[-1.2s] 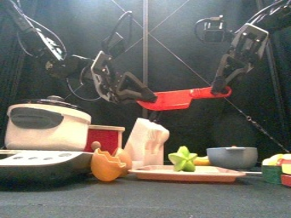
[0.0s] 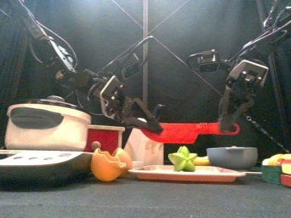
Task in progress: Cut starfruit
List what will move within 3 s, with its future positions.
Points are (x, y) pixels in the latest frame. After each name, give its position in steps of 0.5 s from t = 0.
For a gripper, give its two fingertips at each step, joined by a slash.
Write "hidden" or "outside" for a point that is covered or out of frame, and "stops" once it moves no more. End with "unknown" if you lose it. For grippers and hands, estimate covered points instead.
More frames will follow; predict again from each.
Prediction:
red toy knife: (186, 132) (186, 139) (186, 144) (187, 147) (187, 149) stops
left gripper: (162, 131)/(160, 129) (162, 139)/(160, 137) (162, 143)/(161, 141) (163, 146)/(161, 144) stops
right gripper: (224, 132)/(222, 129) (224, 139)/(222, 136) (225, 145)/(224, 142) (227, 150)/(225, 148) (227, 154)/(225, 151) (227, 156)/(225, 153) (227, 157)/(226, 154)

